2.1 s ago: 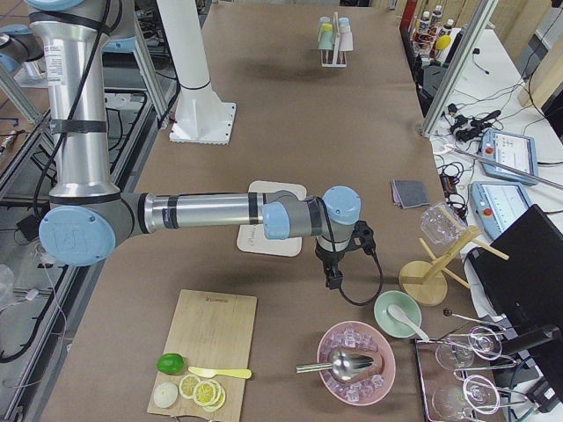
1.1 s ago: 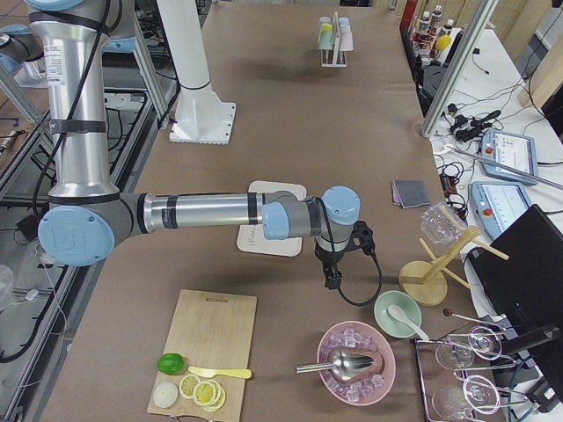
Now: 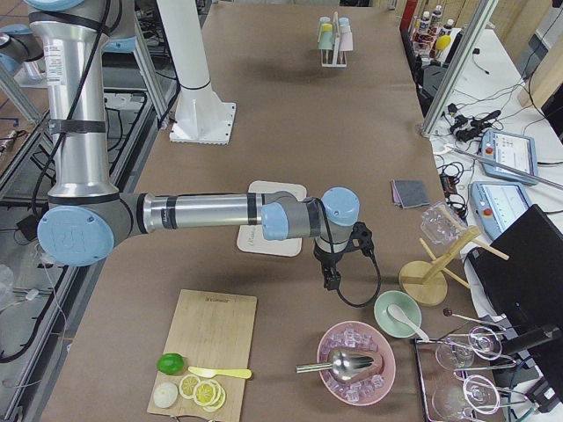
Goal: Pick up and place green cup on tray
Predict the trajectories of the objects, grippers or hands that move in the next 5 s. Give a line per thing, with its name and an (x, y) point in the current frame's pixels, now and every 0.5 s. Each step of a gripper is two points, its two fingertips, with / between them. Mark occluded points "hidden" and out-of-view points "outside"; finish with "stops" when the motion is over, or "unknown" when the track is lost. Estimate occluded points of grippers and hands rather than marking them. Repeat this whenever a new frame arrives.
cream rectangular tray: (273, 218) (273, 218) (273, 218) (273, 218) (273, 218) (273, 218) (273, 218) (273, 218) (274, 212) (275, 206) (291, 180)
robot's left gripper: outside/(315, 1) outside outside outside/(330, 2) outside/(331, 7) (344, 1)/(329, 12) (340, 7)/(325, 15) (337, 15)/(322, 18) (334, 19)/(321, 21) (327, 26)/(316, 25) (320, 33)/(310, 30)
robot's right gripper: (319, 257)/(327, 285) (318, 253)/(326, 281) (319, 242)/(324, 269) (313, 232)/(310, 257) (297, 237)/(291, 262) (289, 245)/(282, 270) (283, 245)/(278, 268) (280, 247)/(277, 263) (278, 251)/(278, 253) (278, 242)/(278, 244) (294, 214)/(294, 215)

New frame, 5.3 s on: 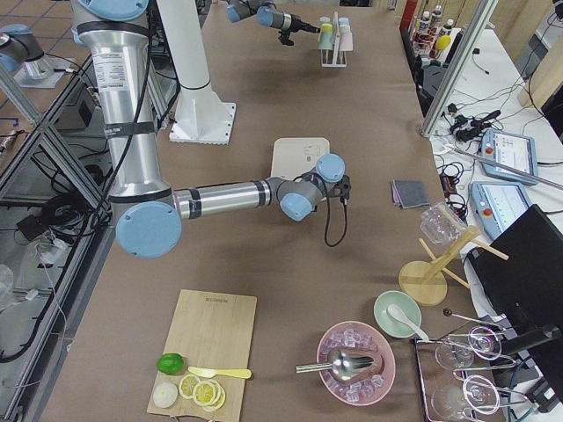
cream rectangular tray: (300, 165) (311, 143) (309, 131) (305, 121) (297, 118) (289, 116) (289, 120) stops
pale green cup: (325, 40) (325, 40) (325, 40) (325, 40) (326, 40) (326, 40) (328, 40) (329, 39) (330, 38) (331, 31) (332, 27)
robot's left gripper: (317, 36)/(308, 32) (318, 39)/(310, 35) (321, 43)/(313, 41) (323, 44)/(315, 43) (327, 45)/(319, 44) (330, 47)/(322, 47) (331, 49)/(324, 48) (331, 48)/(326, 48) (332, 46)/(326, 45) (332, 41)/(327, 39) (330, 33)/(325, 30)
robot's right gripper: (308, 200)/(308, 201) (323, 175)/(323, 176) (315, 159)/(315, 160) (312, 149)/(312, 150) (306, 144)/(306, 145) (298, 143)/(298, 144) (295, 146)/(295, 147) (299, 141)/(298, 150) (318, 151)/(314, 170) (339, 196)/(339, 217) (333, 240)/(333, 268)

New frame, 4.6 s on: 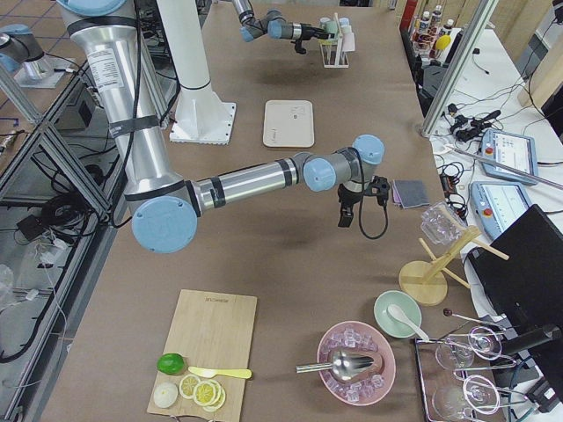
pale green cup: (331, 30) (332, 26) (334, 23) (336, 19) (337, 19) (338, 19) (339, 18) (336, 27) (333, 35) (326, 43) (320, 51)
robot's left gripper: (331, 40)/(326, 37) (330, 32)/(325, 29) (332, 26)/(327, 26) (336, 27)/(333, 30) (340, 24)/(337, 29) (339, 19)/(337, 28) (338, 20)/(336, 31) (337, 27)/(334, 40) (335, 36)/(329, 51) (331, 43)/(322, 58) (324, 54)/(313, 66)
robot's right gripper: (341, 203)/(341, 225) (328, 244)/(328, 272) (309, 259)/(309, 289) (308, 268)/(310, 299) (313, 263)/(315, 293) (314, 258)/(317, 289) (316, 256)/(320, 287) (315, 256)/(319, 286) (314, 259)/(318, 289) stops

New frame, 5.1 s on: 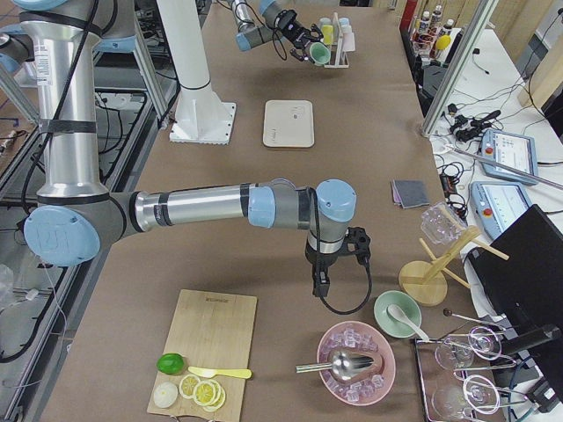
pale green cup: (318, 53) (313, 73) (307, 92) (303, 101) (299, 107) (295, 113) (294, 111) (293, 107) (293, 108) (294, 111) (295, 115)
robot's left gripper: (321, 59)/(310, 70) (316, 83)/(304, 90) (312, 99)/(300, 104) (305, 110)/(293, 115) (301, 116)/(288, 120) (299, 119)/(286, 123) (301, 118)/(287, 122) (302, 107)/(285, 113) (301, 107)/(284, 112) (301, 111)/(284, 116) (304, 116)/(286, 122)
robot's right gripper: (314, 262)/(317, 292) (314, 263)/(318, 293) (314, 264)/(318, 294) (312, 265)/(316, 295) (309, 266)/(312, 296) (308, 267)/(310, 297) stops

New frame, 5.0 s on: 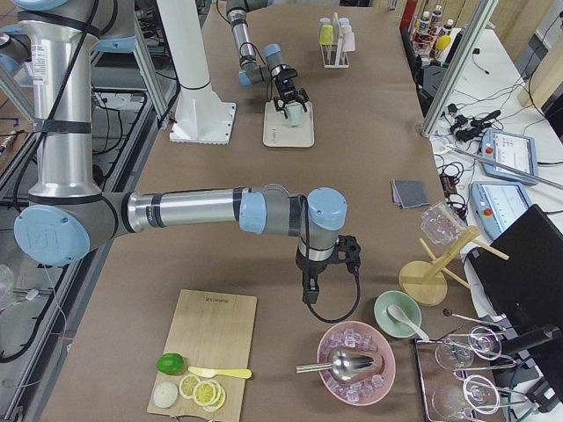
robot's left gripper: (304, 116)/(286, 122) (305, 119)/(287, 126) (305, 118)/(287, 124) (309, 104)/(290, 111) (327, 83)/(310, 94) (340, 67)/(326, 80) (353, 49)/(340, 65) (358, 42)/(347, 58) (355, 35)/(344, 48) (349, 10)/(342, 18) outside/(328, 1)
robot's right gripper: (304, 269)/(307, 299) (305, 268)/(307, 299) (307, 265)/(309, 295) (310, 261)/(314, 291) stops

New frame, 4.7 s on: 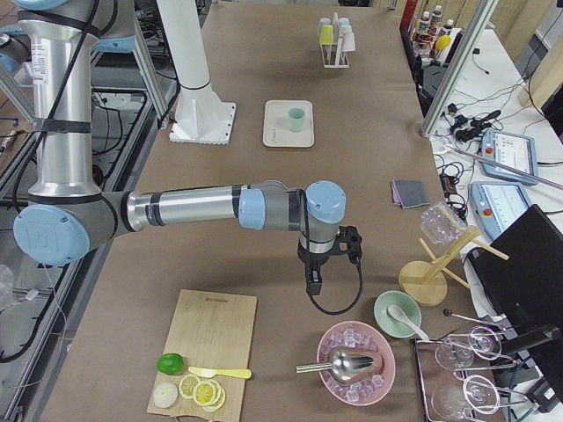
robot's left gripper: (343, 2)/(337, 9) outside outside outside/(300, 4) outside/(296, 4) outside/(296, 2) outside stops

